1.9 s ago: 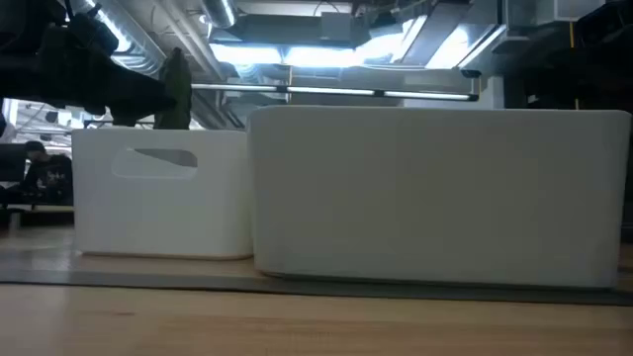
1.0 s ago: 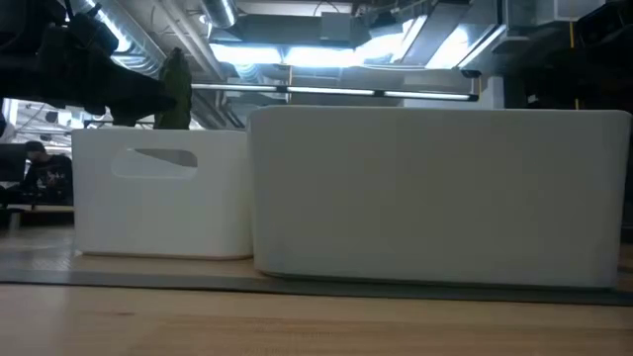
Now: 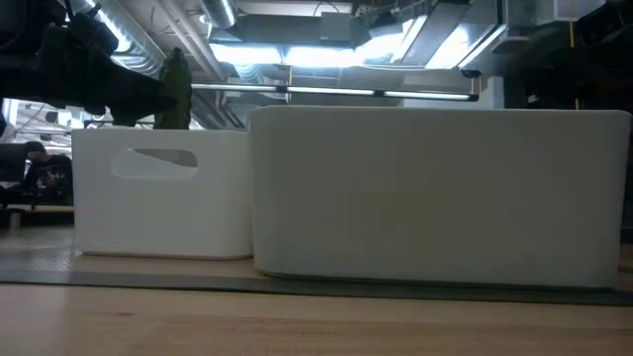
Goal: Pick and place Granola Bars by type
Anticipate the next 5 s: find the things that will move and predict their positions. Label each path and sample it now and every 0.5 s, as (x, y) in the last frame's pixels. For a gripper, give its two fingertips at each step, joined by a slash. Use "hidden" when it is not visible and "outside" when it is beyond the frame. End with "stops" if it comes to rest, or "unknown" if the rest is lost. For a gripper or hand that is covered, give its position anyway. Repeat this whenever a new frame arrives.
robot's left gripper: (177, 103)/(165, 90) (177, 103)/(166, 91) (177, 75)/(179, 57) (172, 54)/(171, 27) (203, 32)/(209, 11) (234, 68)/(238, 47) (234, 62)/(238, 41) stops
robot's right gripper: (539, 64)/(513, 78) (533, 43)/(509, 59) outside (506, 7)/(498, 30) (488, 87)/(508, 104) (510, 211)/(547, 209) (510, 248)/(536, 243) (498, 214)/(501, 215) outside outside outside

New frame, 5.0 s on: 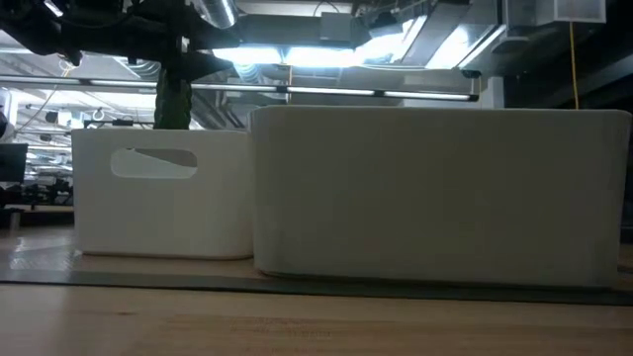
robot's left gripper: (233, 62)/(238, 44) (234, 66)/(238, 47) (233, 72)/(238, 55) (232, 82)/(237, 66) (226, 106)/(230, 92) (226, 106)/(230, 92) (222, 112)/(230, 99) (220, 131)/(231, 118) stops
robot's right gripper: outside (366, 120)/(366, 123) (374, 132)/(376, 140) (562, 107)/(566, 122) outside outside outside outside outside outside outside

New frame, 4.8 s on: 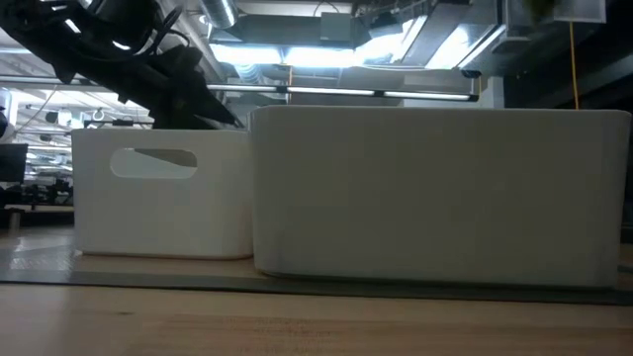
green wrapped granola bar: (539, 6) (503, 5) (467, 3) (443, 23) hidden hidden hidden hidden hidden hidden hidden
robot's left gripper: (223, 134)/(233, 121) (225, 133)/(233, 121) (228, 125)/(236, 113) (233, 116)/(239, 106) (235, 111)/(240, 98) outside outside outside outside outside outside
robot's right gripper: outside outside outside outside (440, 29)/(427, 67) (431, 23)/(426, 41) outside/(438, 0) outside/(440, 9) outside/(443, 3) outside outside/(447, 3)

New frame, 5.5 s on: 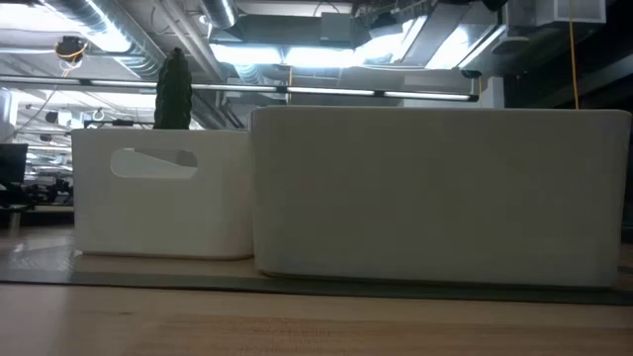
robot's left gripper: outside outside (245, 88)/(246, 87) (234, 121)/(242, 110) (274, 73)/(296, 42) (292, 11)/outside outside outside outside outside (276, 1)/outside
robot's right gripper: outside/(441, 7) (416, 20)/(416, 39) (412, 33)/(412, 47) (419, 47)/(415, 57) (415, 89)/(417, 90) (394, 153)/(404, 147) (418, 220)/(427, 211) (416, 223)/(427, 219) (418, 234)/(427, 229) (423, 230)/(426, 229) (404, 196)/(405, 196)

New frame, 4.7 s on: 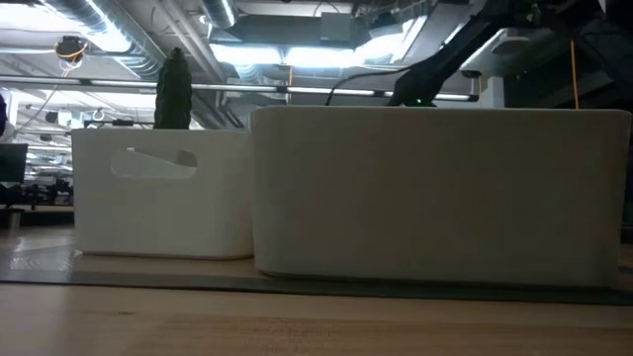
blue wrapped granola bar: hidden (431, 95) hidden hidden hidden hidden hidden (220, 8) (206, 70) hidden hidden
robot's left gripper: (288, 1)/outside outside outside outside outside outside outside outside (197, 59)/(199, 54) (202, 66)/(214, 40) outside
robot's right gripper: (423, 224)/(424, 224) (402, 153)/(402, 153) outside outside outside outside outside outside (393, 8)/(389, 22) (386, 40)/(387, 49) (350, 145)/(357, 149)

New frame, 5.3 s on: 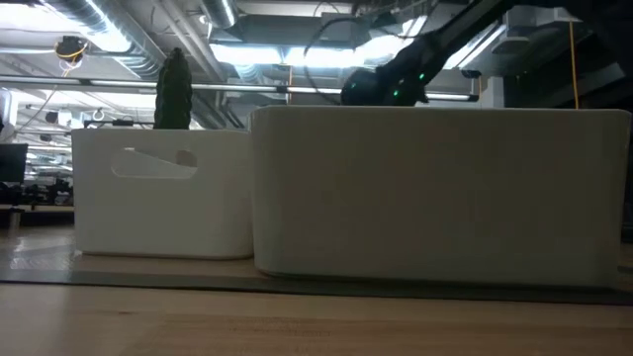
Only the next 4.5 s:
robot's right gripper: (346, 196)/(358, 196) (356, 222)/(371, 219) (363, 230)/(371, 229) (367, 215)/(367, 215) (371, 50)/(371, 51) outside outside outside (381, 42)/(381, 43) (400, 130)/(400, 132)

